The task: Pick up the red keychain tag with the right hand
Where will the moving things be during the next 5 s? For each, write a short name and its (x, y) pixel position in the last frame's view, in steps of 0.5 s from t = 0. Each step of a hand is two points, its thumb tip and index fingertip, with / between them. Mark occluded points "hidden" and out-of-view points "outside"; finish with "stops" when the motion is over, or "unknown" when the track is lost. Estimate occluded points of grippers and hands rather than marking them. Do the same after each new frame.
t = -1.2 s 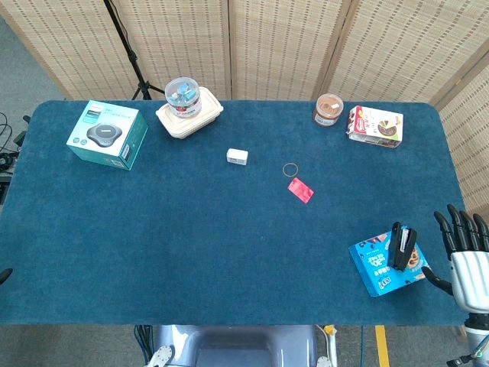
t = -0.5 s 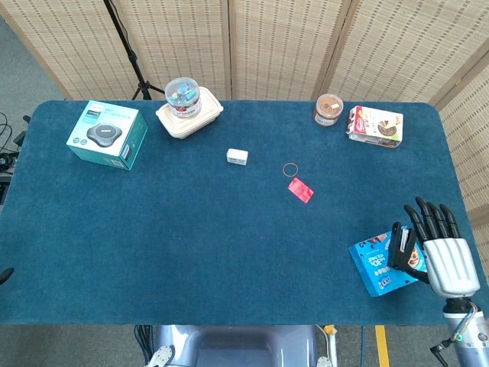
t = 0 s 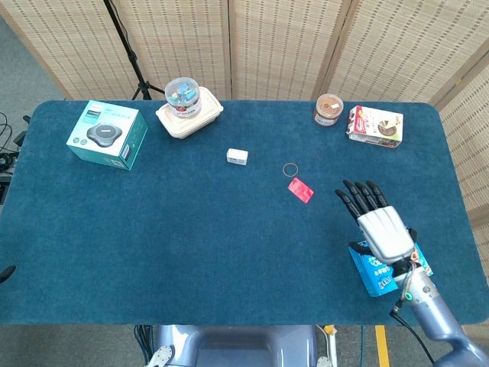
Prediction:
left robot hand: (15, 267)/(0, 220) (16, 265)/(0, 219) (19, 264)/(0, 217) (18, 261)/(0, 215) (18, 259)/(0, 214) stops
right robot hand: (351, 244)/(337, 191) (337, 222)/(314, 177) (326, 209)/(306, 169) (310, 202)/(290, 164) (306, 201)/(286, 165) (307, 200)/(286, 165) (307, 199)/(286, 162) (305, 196)/(282, 156) (304, 196)/(280, 156) (304, 198)/(282, 168) (303, 196)/(280, 162)

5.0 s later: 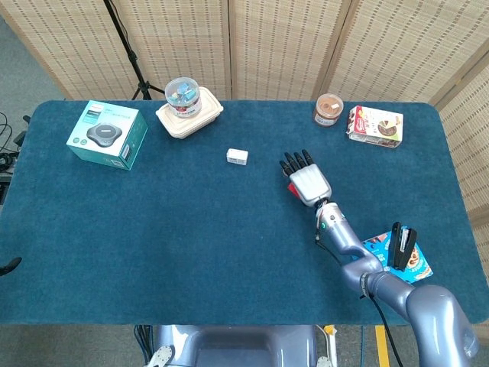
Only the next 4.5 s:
red tag with pale back: (300, 190) (300, 190) (300, 190) (300, 190) (300, 189) (301, 188) (305, 187) (315, 182) (338, 179) (371, 203)
left robot hand: (21, 258)/(0, 213) (21, 258)/(0, 213) (22, 258)/(0, 213) (23, 258)/(0, 213) (23, 258)/(0, 213) (24, 259)/(0, 213) (24, 260)/(0, 212) (25, 262)/(1, 209) (27, 267)/(4, 207) (26, 276)/(5, 216)
right robot hand: (303, 196)/(280, 162) (299, 192)/(286, 173) (299, 190)/(291, 180) (299, 188)/(293, 181) (300, 187)/(295, 181) (302, 185)/(297, 180) (306, 183)/(300, 177) (316, 177)/(310, 171) (338, 173)/(335, 157) (368, 191)/(371, 137)

